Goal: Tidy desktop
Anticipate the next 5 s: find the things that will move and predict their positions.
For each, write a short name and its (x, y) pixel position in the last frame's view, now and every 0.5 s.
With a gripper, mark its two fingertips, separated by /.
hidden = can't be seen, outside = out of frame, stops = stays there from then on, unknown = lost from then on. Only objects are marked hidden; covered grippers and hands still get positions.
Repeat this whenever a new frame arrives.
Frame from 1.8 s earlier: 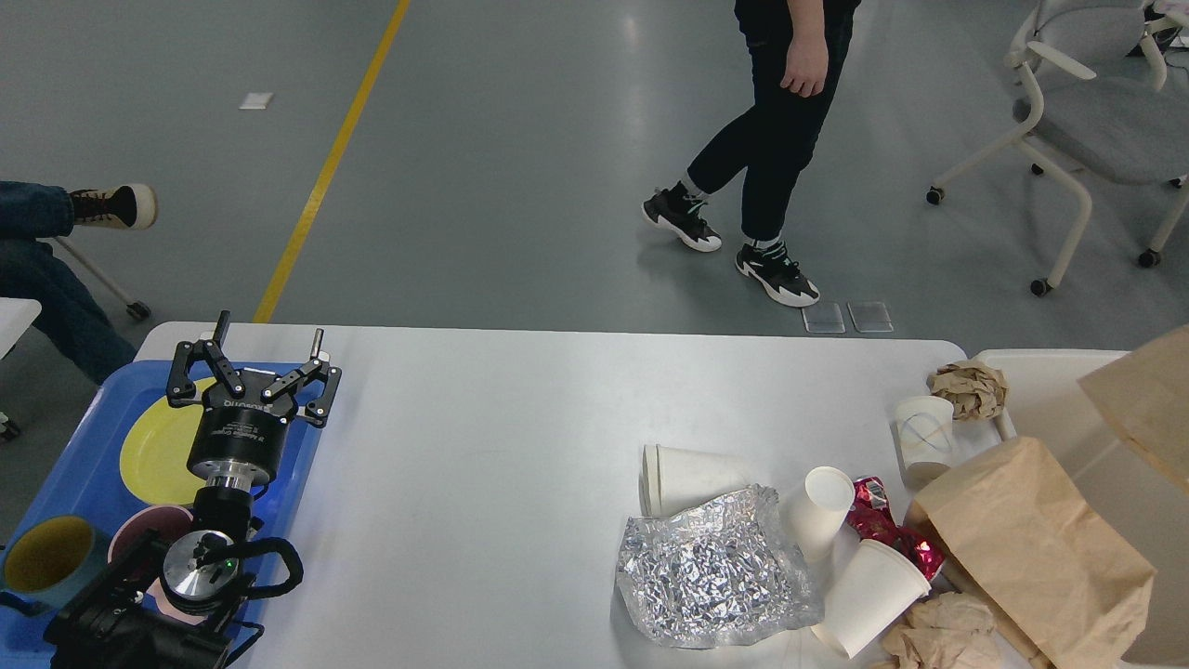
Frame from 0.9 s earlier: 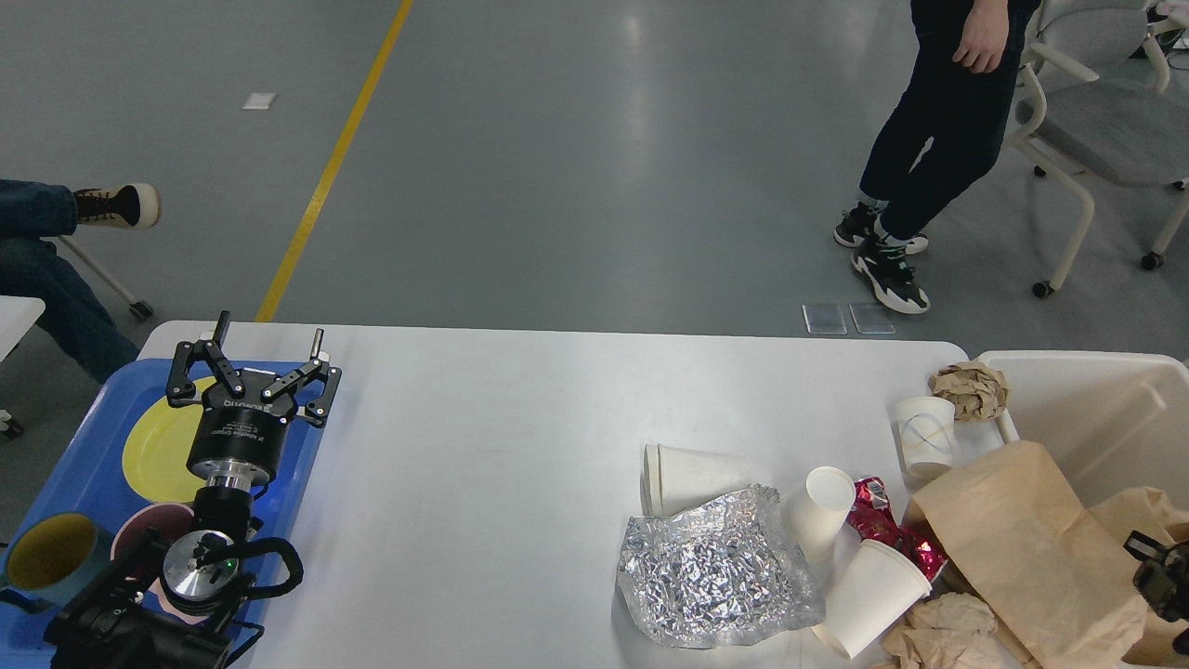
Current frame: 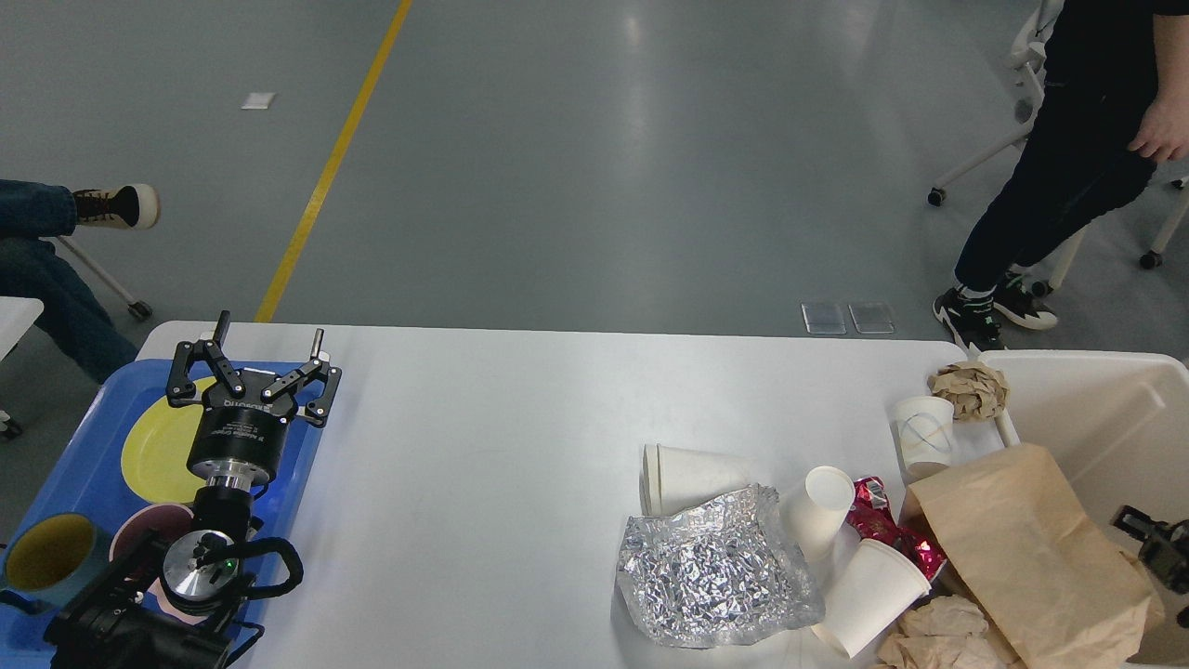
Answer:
large brown paper bag: (1033, 556) (1033, 556) (1033, 556) (1033, 556) (1033, 556) (1030, 558) (1018, 563) (1009, 570) (1016, 570) (1023, 565) (1063, 497)
crushed red can: (892, 528) (892, 528) (892, 528) (892, 528) (892, 528) (892, 528) (886, 523) (872, 513) stops
robot's right gripper: (1147, 524)/outside (1097, 376)/outside (992, 415)/(1116, 418) (987, 443)/(1088, 448) (1065, 484)/(1148, 477) (1042, 531)/(1115, 525) (996, 545)/(1063, 542) (981, 546)/(1043, 543) (1010, 549)/(1010, 549) (1011, 557)/(1011, 557) (1080, 455)/(1080, 455)

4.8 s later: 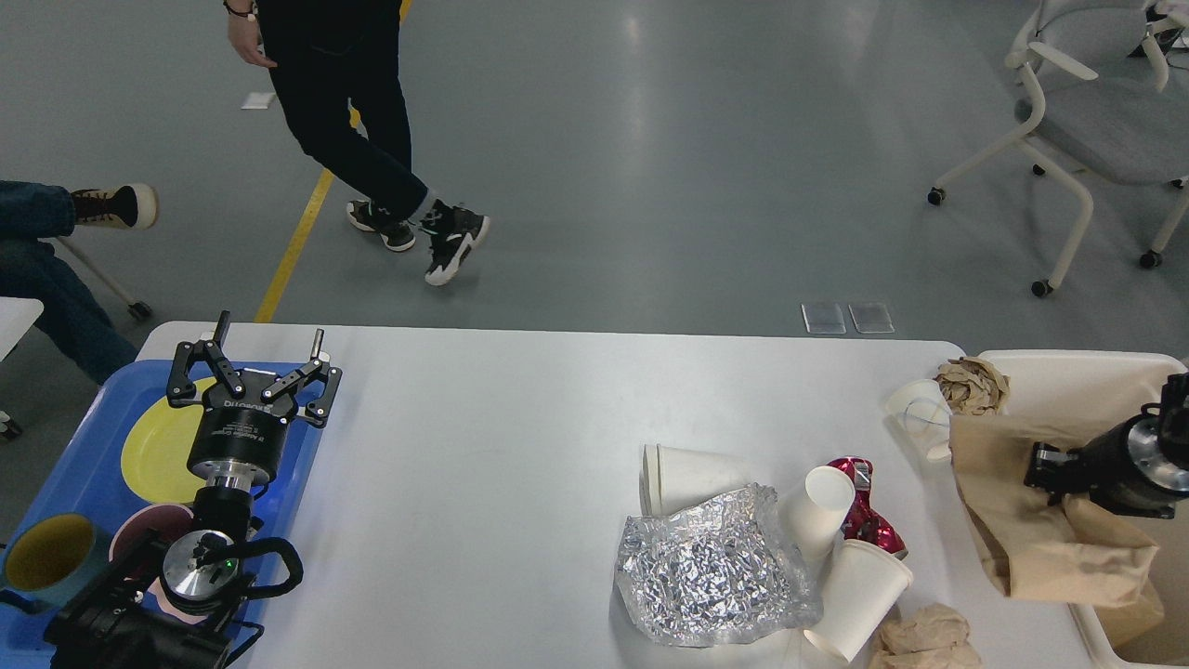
brown paper bag: (1122, 595) (1117, 589) (1112, 583) (1105, 578) (1107, 583) (1103, 577) stops
large brown paper bag: (1044, 513) (1095, 470) (1146, 435) (1167, 494) (1146, 549) (1142, 571) (1139, 587) stops
robot's right gripper: (1043, 501)/(1043, 501) (1141, 439)/(1141, 439) outside outside outside outside (1176, 443)/outside (1038, 389)/(1147, 394) (964, 403)/(1097, 407) (900, 371)/(1031, 375) (979, 283)/(1080, 312)

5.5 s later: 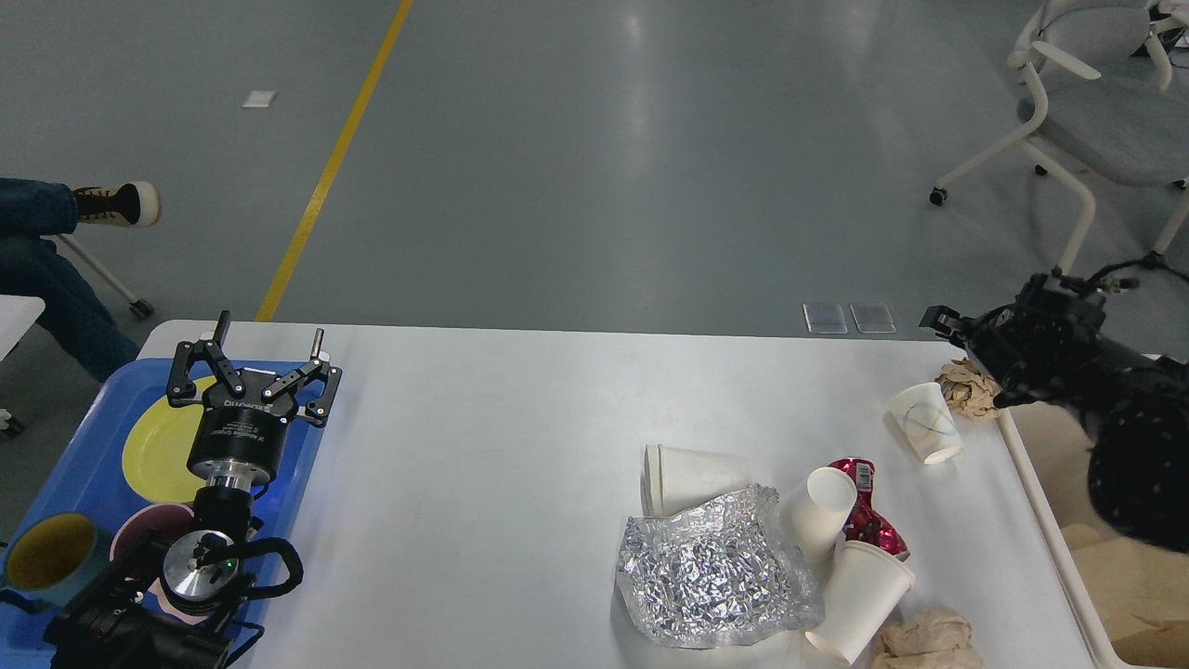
patterned white paper cup: (921, 422) (921, 422) (921, 421) (921, 420) (917, 418) (914, 416) (939, 407) (996, 402) (1069, 404) (1083, 376) (1105, 377)
crumpled brown paper ball: (972, 388) (972, 388) (972, 388) (972, 388) (972, 388) (973, 387) (982, 378) (996, 364) hidden hidden hidden
robot's right gripper: (947, 328)/(1018, 360) (917, 368)/(980, 402) (894, 392)/(963, 383) (901, 425)/(970, 415) (885, 441)/(953, 432) (876, 447)/(923, 441) (924, 438)/(924, 438) (975, 428)/(975, 428) (1068, 440)/(1068, 440) (1047, 360)/(1047, 360) (1147, 403)/(1147, 403)

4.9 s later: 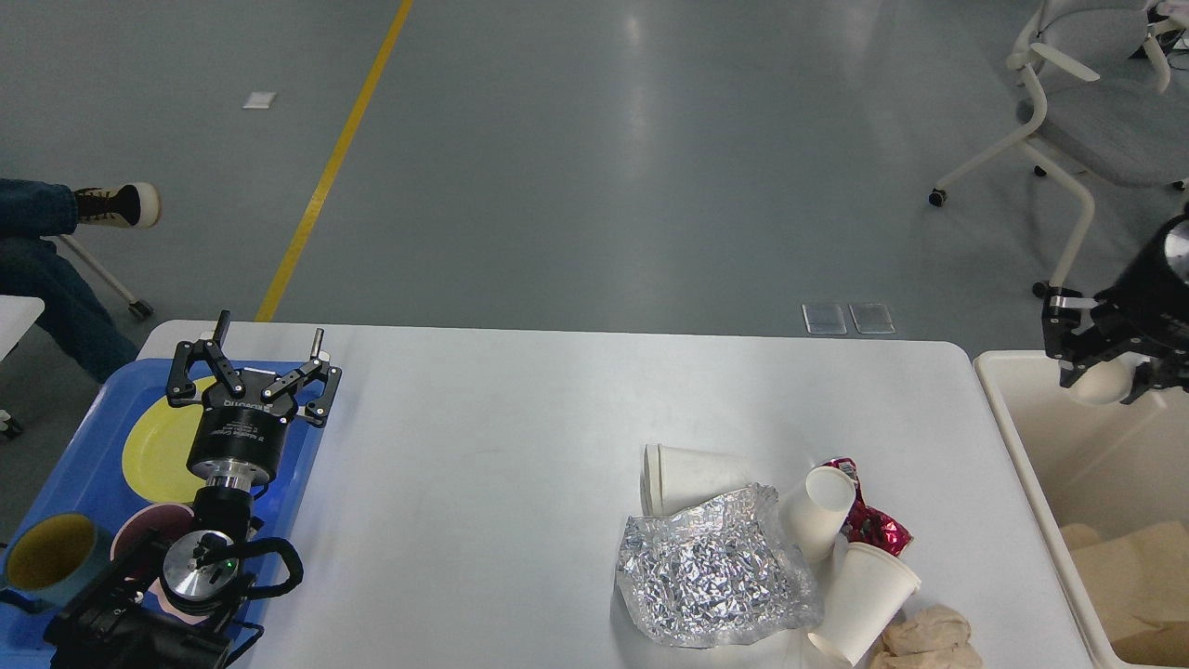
robot's right gripper: (1096, 389)/(1096, 389) outside (1187, 555)/(1187, 555) (1129, 542)/outside (1130, 526)/outside (1071, 391)/(1166, 419) (930, 381)/(1043, 379) (878, 408)/(997, 407) (839, 431)/(936, 441) (799, 472)/(879, 486) (797, 488)/(876, 502)

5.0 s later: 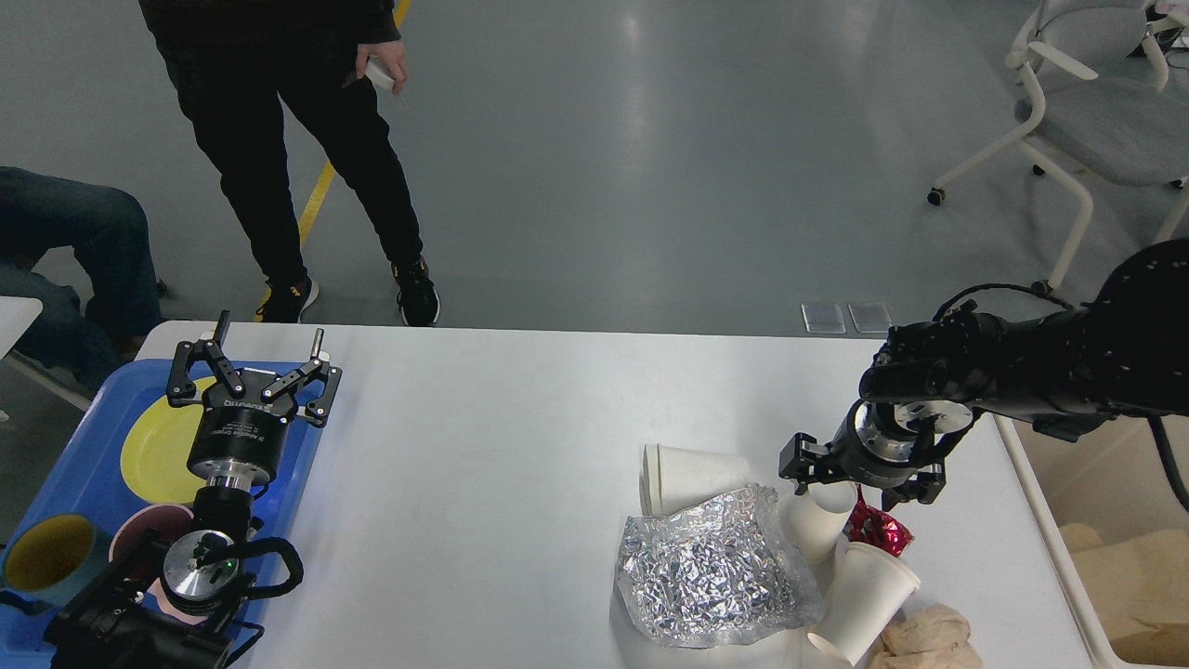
white paper cup: (817, 515) (822, 501) (826, 487) (837, 461) (961, 399) (1104, 369) (1156, 489) (1137, 555) (1141, 556) hidden hidden
robot's right gripper: (798, 488)/(874, 503) (812, 505)/(823, 508) (819, 506)/(819, 506) (836, 441)/(836, 441) (913, 356)/(913, 356) (1116, 354)/(1116, 354) outside (1150, 567)/(1150, 567) (1118, 533)/outside (1129, 493)/outside (971, 419)/(1072, 434)

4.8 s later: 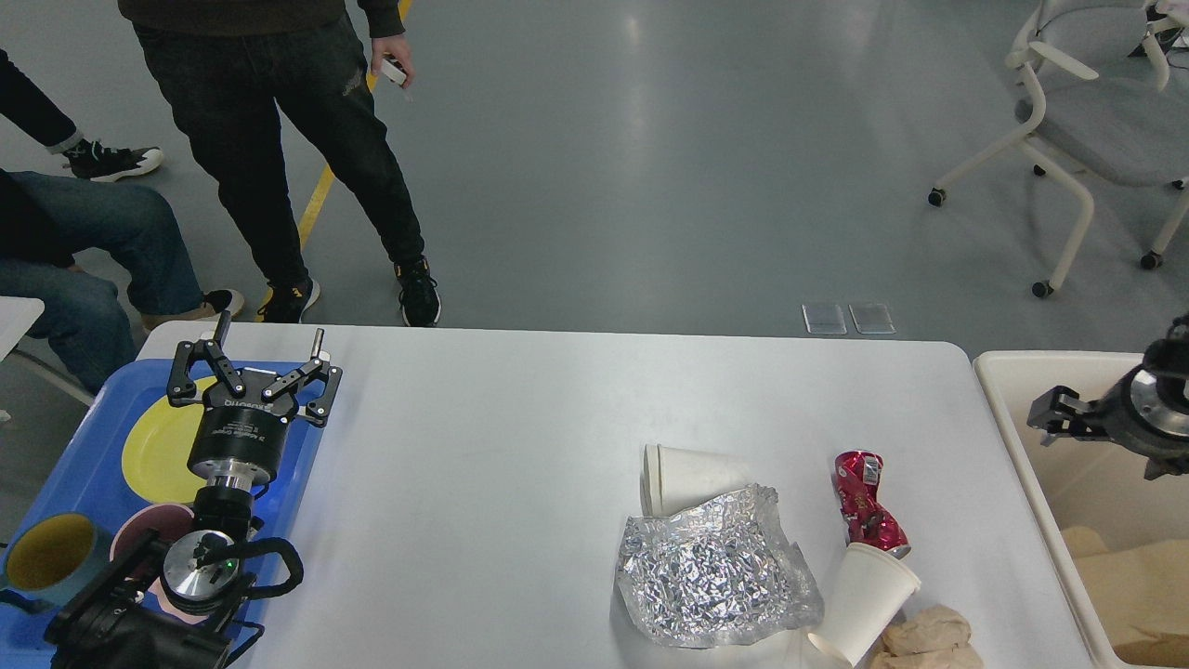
crumpled aluminium foil: (715, 571) (715, 571) (715, 571) (715, 571) (715, 571) (718, 573) (722, 574) (726, 582) (722, 596) (779, 563) (962, 462)
robot's right gripper: (1051, 438)/(1145, 469) (922, 426)/(1029, 435) (883, 413)/(986, 423) (776, 484)/(856, 478) (659, 597)/(729, 590) (603, 592)/(673, 592) (599, 585)/(662, 592) (631, 601)/(631, 601) (628, 605)/(628, 605) (665, 558)/(665, 558) (862, 393)/(862, 393)

